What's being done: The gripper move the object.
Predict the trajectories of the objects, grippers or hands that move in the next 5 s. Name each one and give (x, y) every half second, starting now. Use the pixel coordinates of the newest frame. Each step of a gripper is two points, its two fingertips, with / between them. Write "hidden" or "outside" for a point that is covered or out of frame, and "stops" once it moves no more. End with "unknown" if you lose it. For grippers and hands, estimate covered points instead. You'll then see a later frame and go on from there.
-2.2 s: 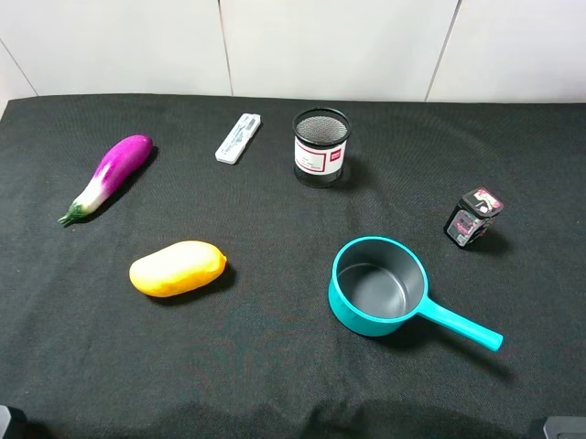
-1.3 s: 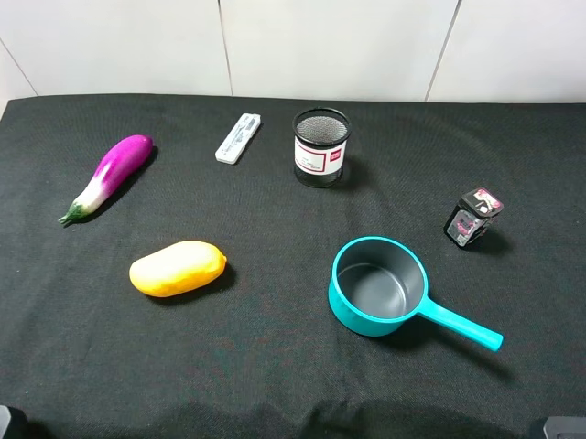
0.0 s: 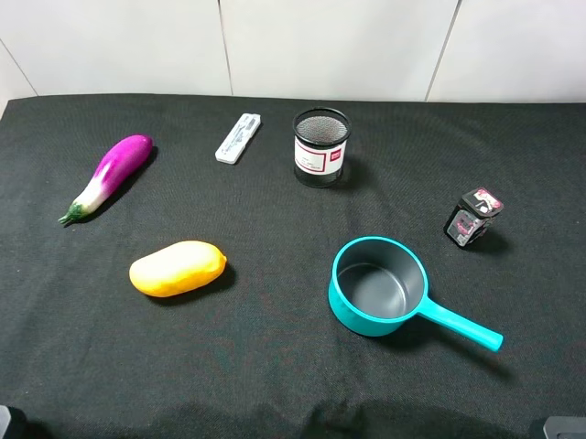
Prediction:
black robot gripper: outside outside (420, 153)/(470, 123) (335, 174)/(377, 139) (273, 196)/(301, 156) (223, 225)/(234, 180) (200, 249)/(204, 200) (189, 269)/(188, 217) (185, 285)/(181, 232) (187, 297)/(180, 242) (186, 302)/(178, 247)

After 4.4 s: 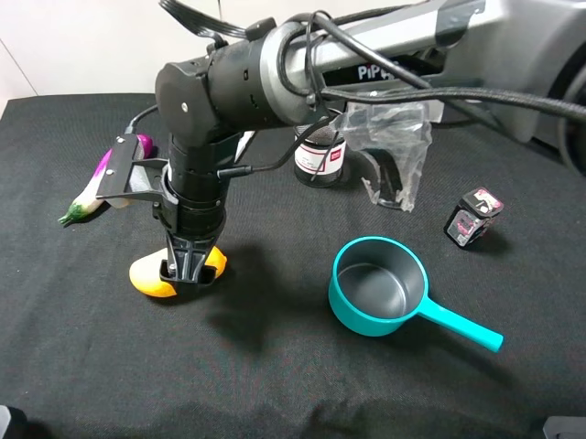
yellow mango: (178, 269) (178, 269) (178, 269) (178, 269) (178, 269) (181, 261) (186, 250) (190, 239) (225, 194) (261, 147) (302, 104)
black robot gripper: (187, 295)/(180, 241) (186, 301)/(179, 246) (185, 306)/(177, 251) (184, 303)/(176, 254) (182, 299)/(176, 257) (182, 290)/(180, 250) (182, 280)/(186, 240) (182, 270)/(191, 230) (215, 223)/(234, 187) (249, 175)/(278, 142) (287, 131)/(324, 100)

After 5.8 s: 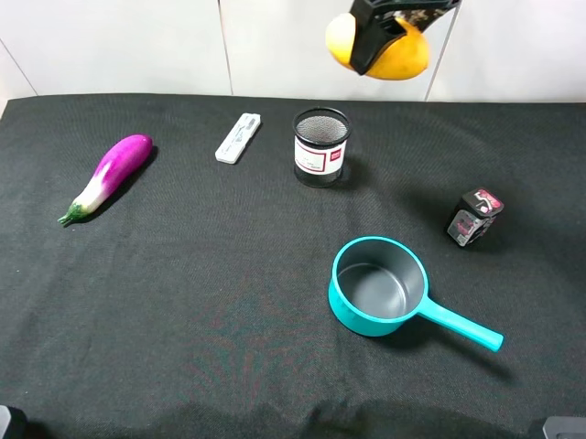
yellow mango: (377, 47) (407, 40) (437, 36) (464, 52) (466, 85) (458, 118) (454, 140) (447, 152) (441, 169) (438, 176) (435, 183)
black robot gripper: (357, 71)/(406, 39) (386, 64)/(437, 33) (414, 59)/(467, 29) (439, 74)/(493, 46) (443, 104)/(494, 80) (434, 134)/(484, 114) (429, 152)/(481, 139) (423, 162)/(474, 154) (417, 179)/(467, 173) (415, 186)/(464, 180) (409, 190)/(464, 187)

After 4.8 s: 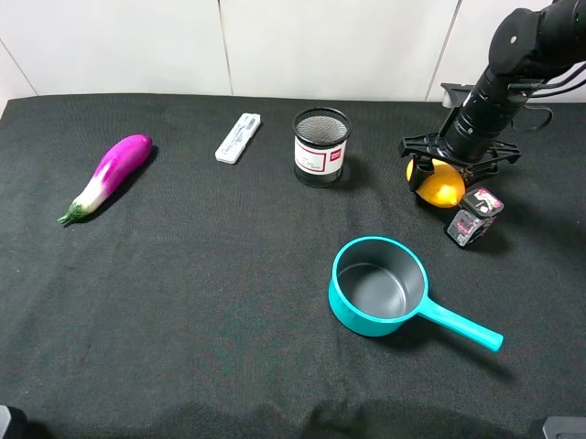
black robot gripper: (413, 190)/(462, 185) (405, 189)/(466, 188) (405, 188)/(464, 188) (411, 169)/(474, 170) (427, 148)/(496, 148) (457, 129)/(534, 126) (484, 95)/(565, 92) (510, 49)/(584, 49) (557, 121)/(584, 121) outside outside

